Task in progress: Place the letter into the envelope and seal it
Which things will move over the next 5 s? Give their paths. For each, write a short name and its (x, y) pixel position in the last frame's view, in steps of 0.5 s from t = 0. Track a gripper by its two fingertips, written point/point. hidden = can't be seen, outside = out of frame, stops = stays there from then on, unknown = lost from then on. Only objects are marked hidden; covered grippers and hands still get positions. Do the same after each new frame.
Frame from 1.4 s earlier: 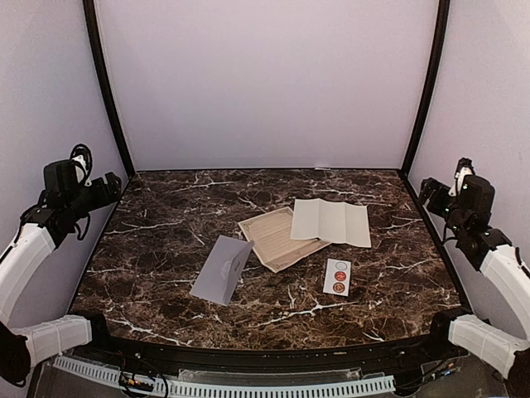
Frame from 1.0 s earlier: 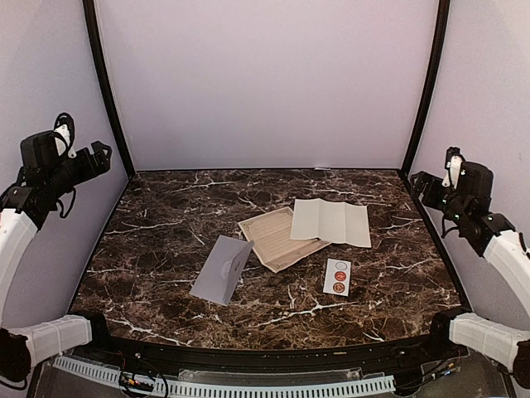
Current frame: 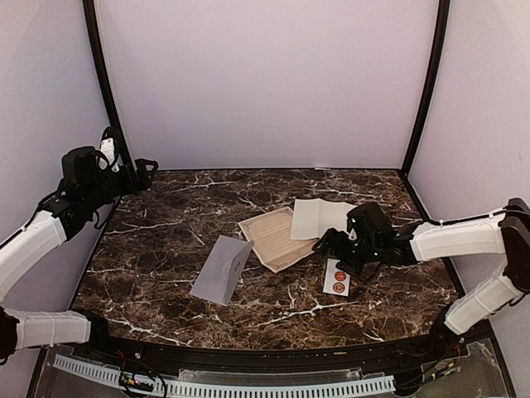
beige ornate letter: (284, 238) (287, 235) (291, 232) (294, 230) (269, 206) (237, 200) (243, 231) (243, 243) (238, 243) (232, 241) (229, 240)
white creased sheet: (330, 222) (333, 219) (335, 215) (337, 212) (332, 211) stops
robot's left gripper: (131, 170)/(157, 164) (128, 168)/(155, 162) (125, 168)/(153, 162) (108, 169)/(137, 159) (140, 172)/(162, 168) (168, 158)/(178, 161) (209, 155)/(213, 167) (236, 191)/(236, 202) (235, 207)/(233, 211) (229, 211)/(229, 211) (224, 201)/(223, 201)
robot's right gripper: (314, 247)/(337, 264) (299, 247)/(315, 259) (305, 244)/(306, 244) (309, 219)/(309, 219) (271, 200)/(271, 200) (268, 192)/(268, 192) (276, 225)/(276, 225) (279, 236)/(279, 236) (279, 234)/(279, 233) (278, 225)/(286, 215) (291, 179)/(301, 175)

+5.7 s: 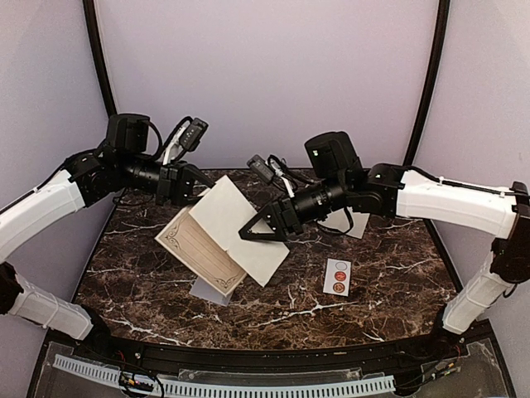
beige ornate letter: (224, 235) (226, 236) (237, 225) (265, 185) (261, 187) (257, 189) (256, 190) (254, 185) (245, 167) (240, 160) (235, 161)
robot's left gripper: (224, 194)/(224, 195) (226, 196)/(226, 196) (215, 169)/(221, 178) (168, 159)/(186, 153) (233, 187)/(236, 191) (238, 179)/(234, 185) (242, 185)/(240, 187) (239, 186)/(239, 186) (232, 169)/(232, 169) (225, 163)/(224, 163) (218, 162)/(218, 162)
robot's right gripper: (241, 236)/(247, 226) (240, 228)/(240, 228) (257, 214)/(257, 213) (287, 175)/(287, 175) (268, 177)/(268, 177) (260, 185)/(260, 184) (259, 184)/(259, 184) (259, 183)/(261, 182) (257, 212)/(264, 209) (246, 218)/(255, 216) (270, 211)/(285, 211)

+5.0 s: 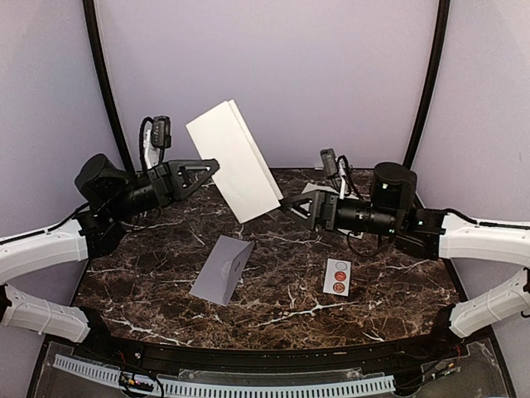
beige ornate letter: (235, 161) (250, 204) (253, 210) (275, 206) (291, 207) (293, 213) (299, 210) (304, 210) (303, 211) (289, 217) (284, 235)
grey envelope: (222, 269) (222, 269) (222, 269) (222, 269) (222, 269) (224, 269) (238, 268) (261, 269) (266, 269) stops
robot's left gripper: (218, 165)/(218, 165) (236, 202)/(236, 202) (238, 207)/(237, 207) (226, 214)/(237, 215) (214, 261)/(230, 256) (223, 278)/(235, 274) (241, 276)/(241, 276) (273, 267)/(276, 266) (261, 262)/(278, 257) (240, 258)/(255, 254) (252, 262)/(260, 261)
robot's right gripper: (278, 205)/(293, 205) (269, 195)/(280, 190) (257, 211)/(258, 210) (282, 195)/(283, 195) (294, 205)/(294, 205) (297, 213)/(297, 213) (304, 209)/(304, 209) (308, 208)/(309, 208) (312, 203)/(313, 203) (290, 215)/(290, 215) (282, 233)/(282, 233)

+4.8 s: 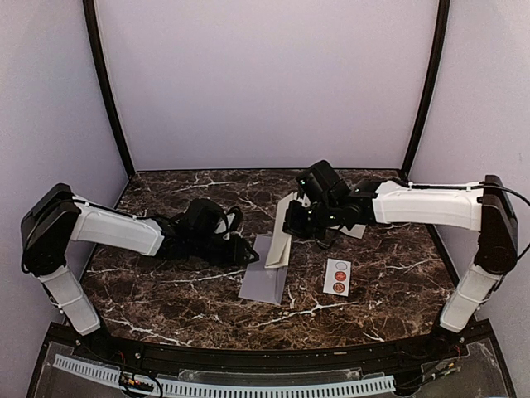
beige ornate letter: (283, 230) (286, 241) (291, 256) (292, 266) (290, 268) (289, 254) (283, 215) (280, 207) (279, 205) (274, 201) (272, 218)
robot's left gripper: (248, 260)/(258, 258) (256, 266)/(262, 266) (256, 267)/(261, 267) (255, 267)/(260, 267) (256, 268)/(261, 267) (252, 266)/(262, 266) (255, 235)/(264, 233) (257, 245)/(258, 244) (257, 244)/(257, 244) (257, 241)/(257, 240) (238, 227)/(245, 221)
robot's right gripper: (284, 228)/(285, 229) (284, 240)/(285, 240) (298, 252)/(298, 252) (304, 266)/(305, 266) (296, 263)/(297, 263) (298, 257)/(299, 257) (287, 212)/(288, 212) (284, 203)/(284, 203) (283, 203)/(283, 203) (278, 199)/(278, 199) (278, 215)/(278, 215)

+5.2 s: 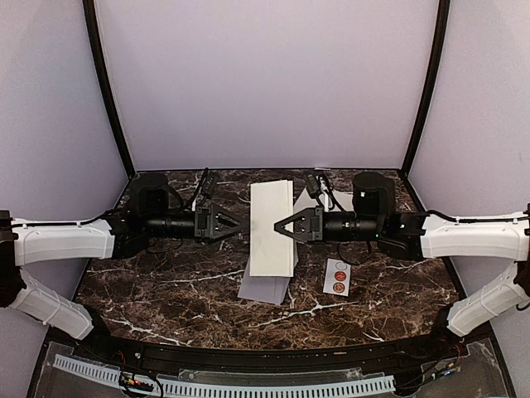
beige ornate letter: (272, 229) (267, 237) (262, 239) (275, 244) (284, 253) (292, 265) (294, 272) (291, 275) (290, 274) (298, 268) (300, 266)
robot's left gripper: (241, 229)/(247, 223) (249, 227)/(249, 224) (250, 225)/(250, 225) (246, 231)/(250, 227) (237, 260)/(249, 256) (242, 259)/(254, 256) (242, 264)/(255, 262) (246, 262)/(256, 260) (246, 261)/(256, 260) stops
robot's right gripper: (275, 227)/(275, 227) (271, 236)/(271, 236) (260, 239)/(262, 241) (271, 239)/(272, 239) (286, 254)/(287, 254) (292, 262)/(293, 262) (298, 270)/(299, 270) (295, 273)/(296, 274) (293, 271)/(294, 271) (298, 265)/(299, 265) (299, 263)/(300, 263)

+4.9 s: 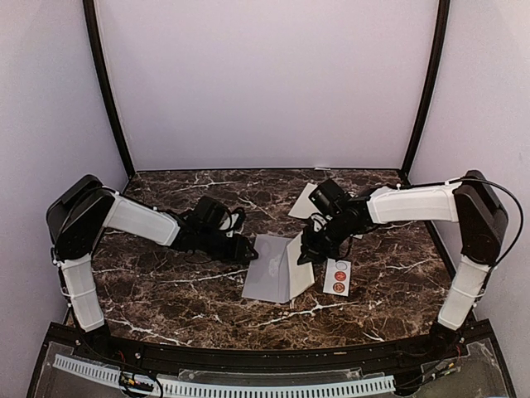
beige ornate letter: (300, 265) (299, 267) (298, 266) (296, 259) (298, 257) (301, 254) (301, 255) (299, 257) (295, 256) (294, 256) (301, 255)
robot's right gripper: (299, 262)/(300, 262) (301, 266)/(302, 266) (299, 264)/(299, 265) (294, 260)/(295, 260) (297, 253)/(298, 253) (300, 251)/(301, 251) (303, 250)/(303, 250) (301, 254)/(301, 254) (296, 254)/(297, 254) (295, 254)/(296, 254) (302, 252)/(303, 252)

